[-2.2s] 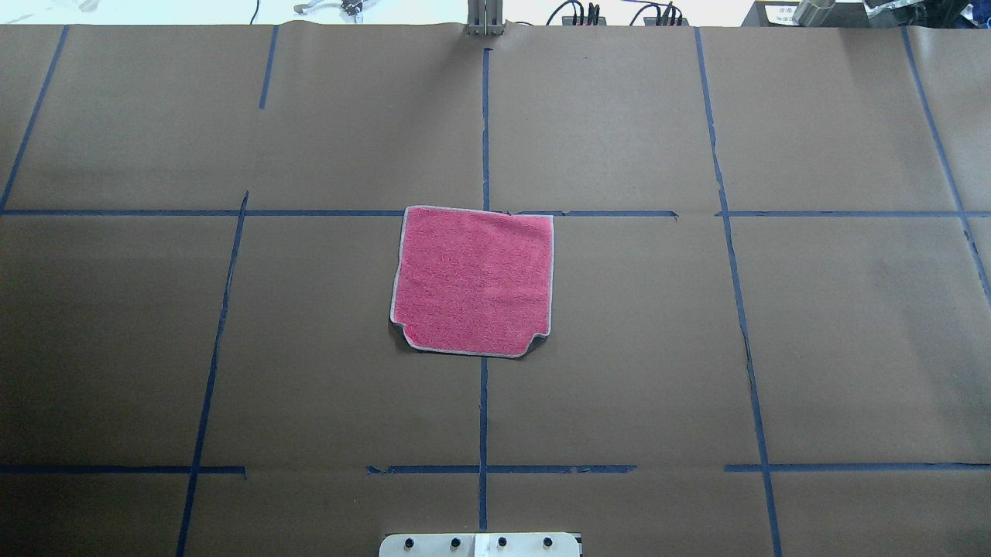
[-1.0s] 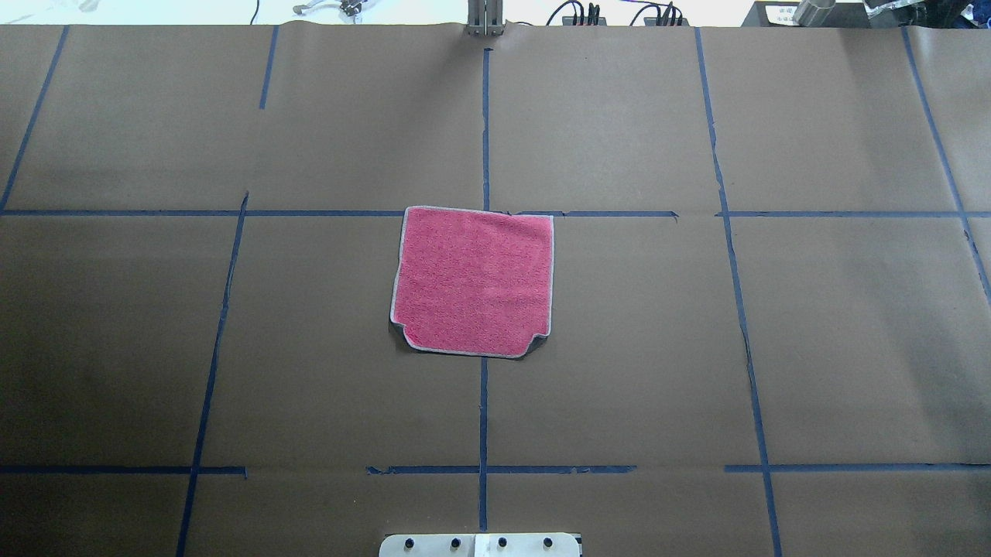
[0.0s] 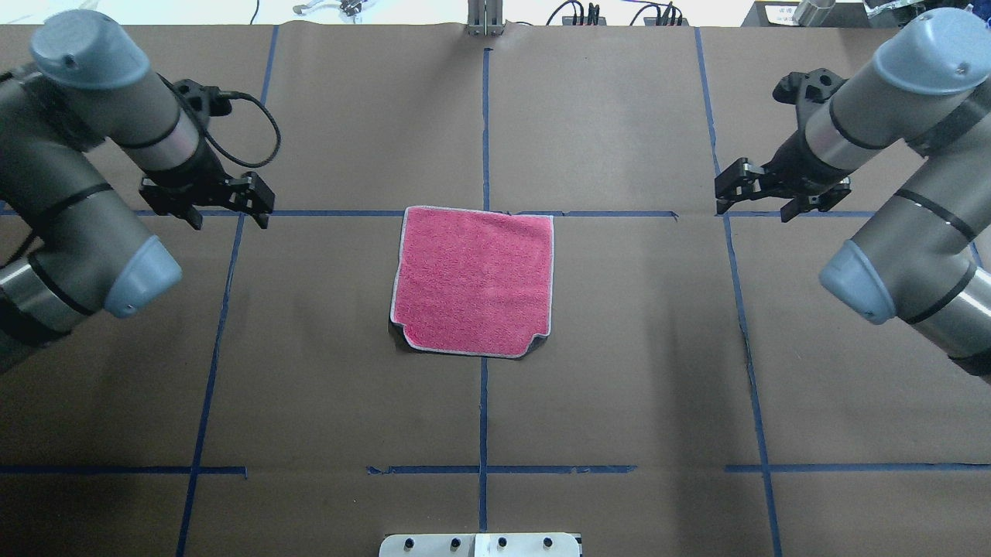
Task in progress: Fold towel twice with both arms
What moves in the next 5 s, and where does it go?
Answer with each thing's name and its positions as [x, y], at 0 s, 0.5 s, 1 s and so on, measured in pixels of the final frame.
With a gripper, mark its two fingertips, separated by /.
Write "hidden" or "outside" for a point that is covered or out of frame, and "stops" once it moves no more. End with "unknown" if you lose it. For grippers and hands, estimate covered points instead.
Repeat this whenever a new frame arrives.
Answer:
robot's left gripper: [208, 226]/[268, 225] [306, 274]/[365, 257] [358, 311]/[413, 284] [381, 336]/[434, 307] [377, 349]/[431, 321] [370, 346]/[423, 320] [370, 345]/[422, 319] [382, 337]/[415, 320] [390, 333]/[409, 324] [400, 329]/[401, 329] [402, 329]/[403, 329]
robot's right gripper: [717, 211]/[776, 219] [625, 236]/[683, 255] [565, 255]/[622, 282] [536, 285]/[590, 313] [528, 298]/[580, 325] [521, 301]/[573, 328] [522, 305]/[573, 331] [521, 305]/[573, 331] [520, 304]/[572, 331] [519, 304]/[571, 331] [520, 313]/[571, 339]

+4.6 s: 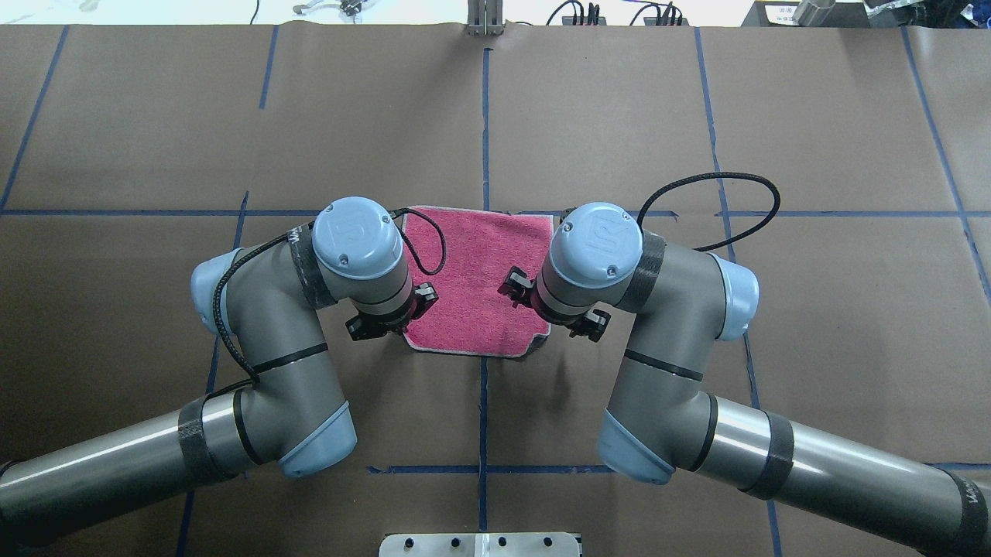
pink and gray towel: [474, 280] [474, 280] [474, 280] [474, 280] [474, 280] [474, 280] [474, 281] [474, 285] [476, 297] [478, 305] [481, 309]
robot's left gripper: [401, 329]/[401, 329] [402, 329]/[402, 329] [402, 328]/[402, 328] [401, 328]/[402, 328] [400, 327]/[401, 326] [400, 324]/[401, 324] [405, 321]/[405, 321] [408, 324]/[408, 324] [395, 339]/[396, 339] [393, 352]/[393, 352] [404, 350]/[404, 349]
robot's right gripper: [519, 304]/[571, 331] [519, 317]/[570, 343] [511, 323]/[562, 349] [513, 325]/[557, 347] [531, 337]/[536, 339] [533, 339]/[534, 339] [530, 336]/[531, 336] [526, 332]/[526, 332] [542, 352]/[543, 352] [553, 365]/[553, 365] [550, 370]/[550, 370]

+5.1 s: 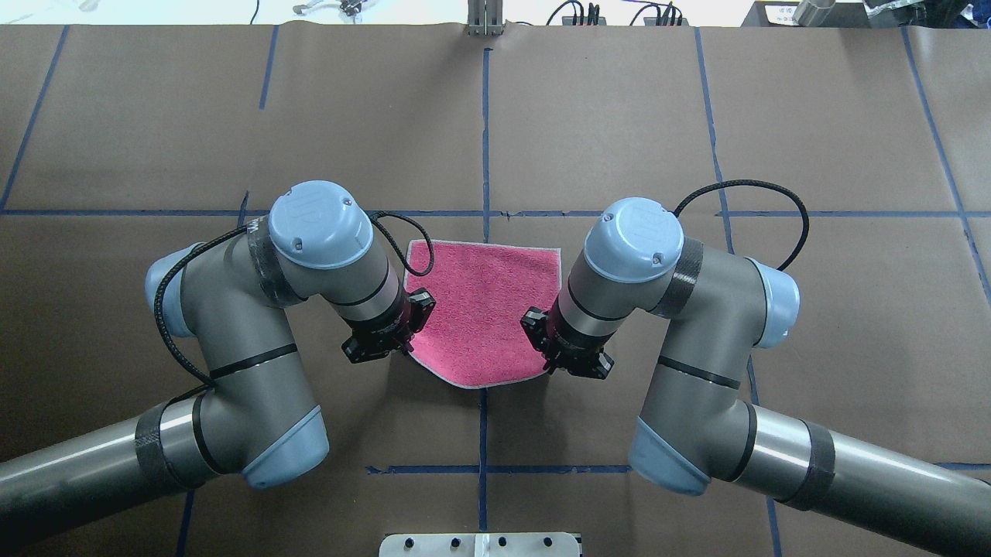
pink and gray towel: [482, 309] [483, 296] [483, 291] [483, 287] [483, 284] [483, 282] [483, 279] stops
robot's left gripper: [405, 348]/[406, 348] [402, 328]/[403, 328] [404, 303]/[404, 303] [411, 290]/[411, 290] [408, 273]/[409, 273] [414, 267]/[415, 266] [412, 260]/[412, 260] [411, 253]/[411, 253] [411, 245]/[417, 239] [388, 236]/[422, 200] [367, 206]/[410, 170]
robot's right gripper: [550, 367]/[551, 367] [562, 343]/[563, 343] [562, 327]/[563, 328] [551, 312]/[551, 313] [553, 298]/[554, 298] [554, 291]/[555, 292] [554, 283]/[554, 284] [555, 276]/[556, 276] [555, 268]/[557, 269] [551, 226]/[589, 252] [573, 174]/[620, 207]

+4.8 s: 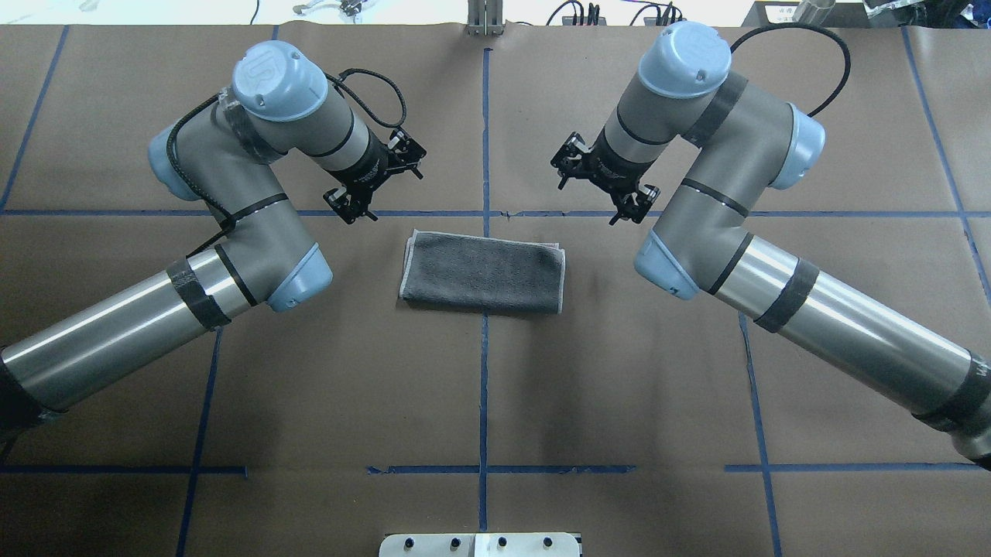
robot's left gripper: [375, 216]/[416, 178] [351, 207]/[398, 177] [351, 218]/[401, 196] [363, 251]/[413, 231] [366, 276]/[416, 254] [372, 294]/[422, 272] [375, 300]/[425, 279] [379, 304]/[430, 283] [385, 303]/[428, 286] [397, 301]/[420, 291] [407, 297]/[412, 295]
robot's right gripper: [563, 190]/[610, 222] [592, 174]/[641, 207] [661, 182]/[716, 203] [793, 154]/[849, 162] [929, 141]/[985, 142] outside outside outside outside stops

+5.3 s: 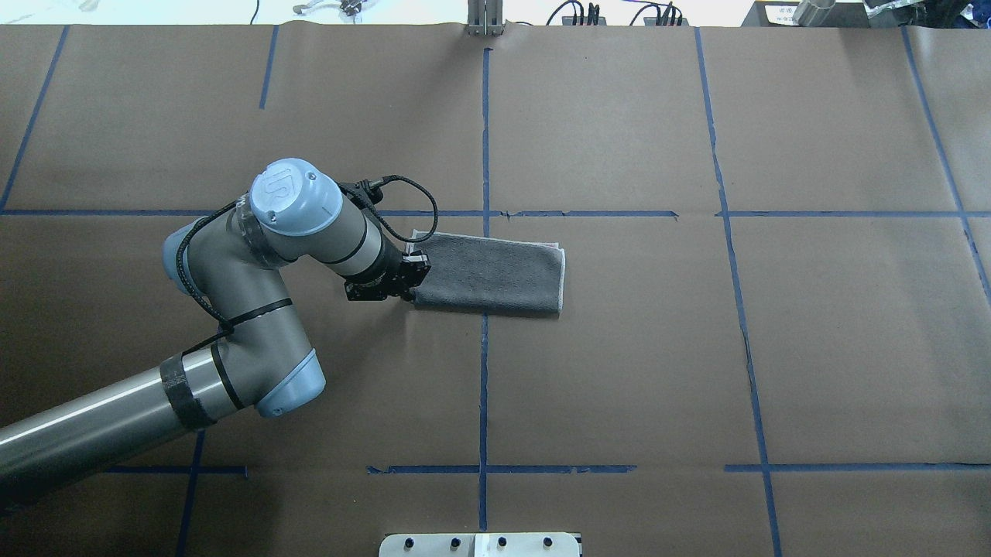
pink and gray towel: [485, 272] [491, 274] [503, 275] [512, 277] [523, 275] stops
robot's left gripper: [410, 295]/[411, 295] [427, 285]/[428, 284] [455, 271]/[456, 271] [499, 282]/[500, 282] [542, 282]/[542, 283] [561, 287]/[564, 288] [547, 275]/[576, 294] [471, 227]/[521, 252] [332, 184]/[384, 199] [186, 156]/[238, 161] [35, 157]/[84, 161]

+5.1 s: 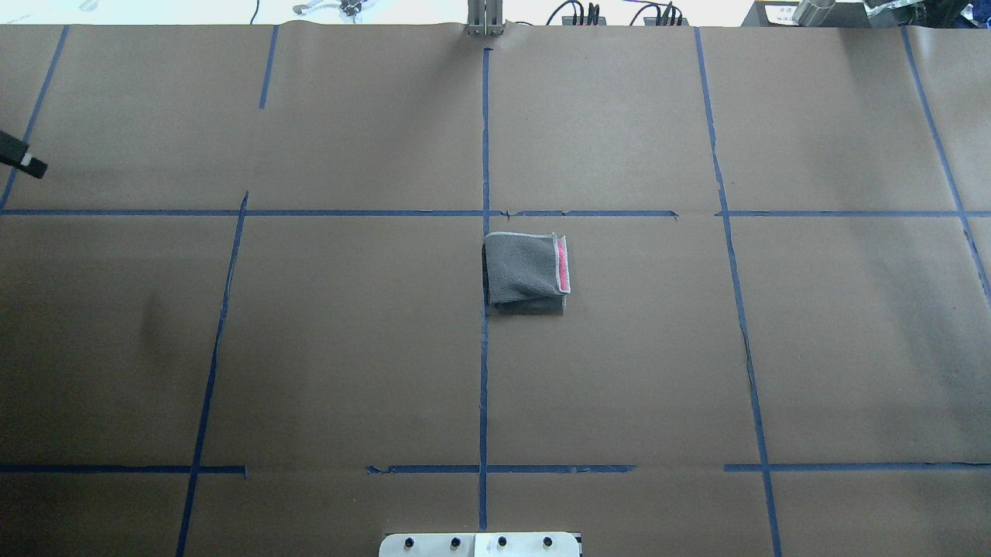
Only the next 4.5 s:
robot's left gripper: outside/[42, 175] outside outside outside outside outside outside outside outside outside

